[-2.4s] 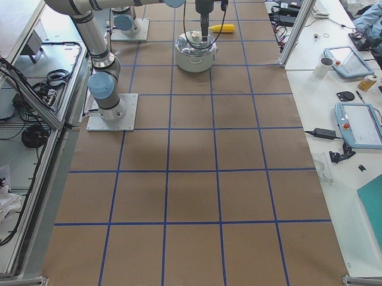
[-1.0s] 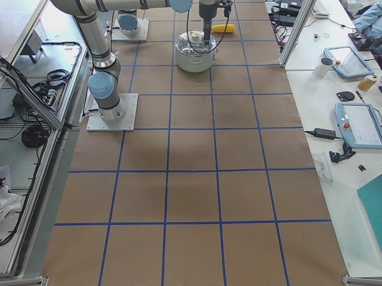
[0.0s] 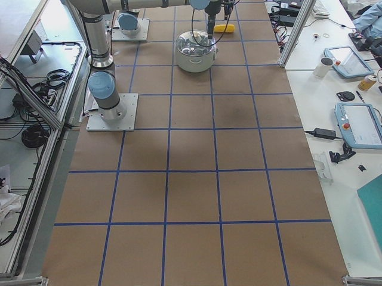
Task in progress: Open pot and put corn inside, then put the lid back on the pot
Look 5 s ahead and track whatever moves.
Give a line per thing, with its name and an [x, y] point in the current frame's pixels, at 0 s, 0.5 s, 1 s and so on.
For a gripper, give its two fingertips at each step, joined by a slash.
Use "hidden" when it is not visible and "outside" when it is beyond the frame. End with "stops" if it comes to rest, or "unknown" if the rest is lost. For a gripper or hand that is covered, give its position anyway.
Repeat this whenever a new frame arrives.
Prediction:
yellow corn cob: [221, 29] [221, 29] [222, 29] [222, 28] [222, 26] [220, 17] [216, 6] hidden hidden hidden hidden
robot's left gripper: [225, 15]/[226, 21] [225, 21]/[226, 27] [224, 24]/[226, 29] [224, 26]/[225, 31] [225, 27]/[226, 30] [221, 18]/[222, 21] [217, 9]/[218, 11] outside/[212, 2] outside stops
robot's right gripper: [211, 26]/[209, 37] [205, 25]/[203, 35] [200, 31]/[198, 40] [197, 33]/[195, 41] [195, 37]/[194, 43] [195, 36]/[194, 41] [195, 36]/[194, 41] [196, 34]/[195, 41] [195, 36]/[194, 41] [196, 34]/[195, 39] [198, 26]/[198, 32]

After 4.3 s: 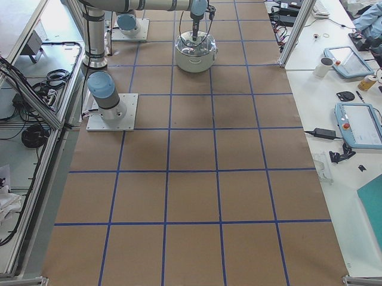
yellow corn cob: hidden hidden hidden [196, 10] [196, 32] [196, 43] [196, 47] [195, 51] stops
robot's left gripper: outside outside outside/[204, 1] [199, 10]/[199, 12] [199, 28]/[199, 31] [199, 38]/[198, 41] [196, 42]/[196, 45] [199, 39]/[198, 47] [203, 24]/[203, 32] [209, 0]/[209, 8] outside
robot's right gripper: [195, 36]/[194, 41] [198, 28]/[197, 33] [200, 29]/[199, 35] [199, 35]/[199, 41] [198, 36]/[198, 42] [198, 36]/[198, 42] [198, 36]/[198, 42] [198, 36]/[198, 42] [198, 37]/[198, 43] [197, 34]/[197, 40] [197, 27]/[197, 32]

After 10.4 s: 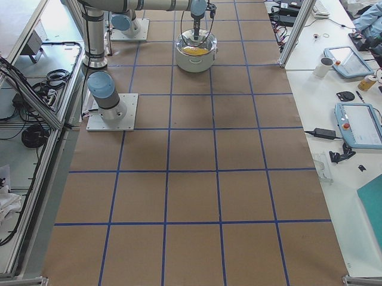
robot's right gripper: [196, 35]/[196, 40] [196, 35]/[196, 40] [195, 36]/[195, 41] [195, 36]/[195, 41] [194, 36]/[194, 41] [195, 36]/[195, 41] [197, 30]/[196, 39] [202, 29]/[202, 40] [200, 34]/[200, 47] [201, 36]/[201, 48] [204, 36]/[203, 48]

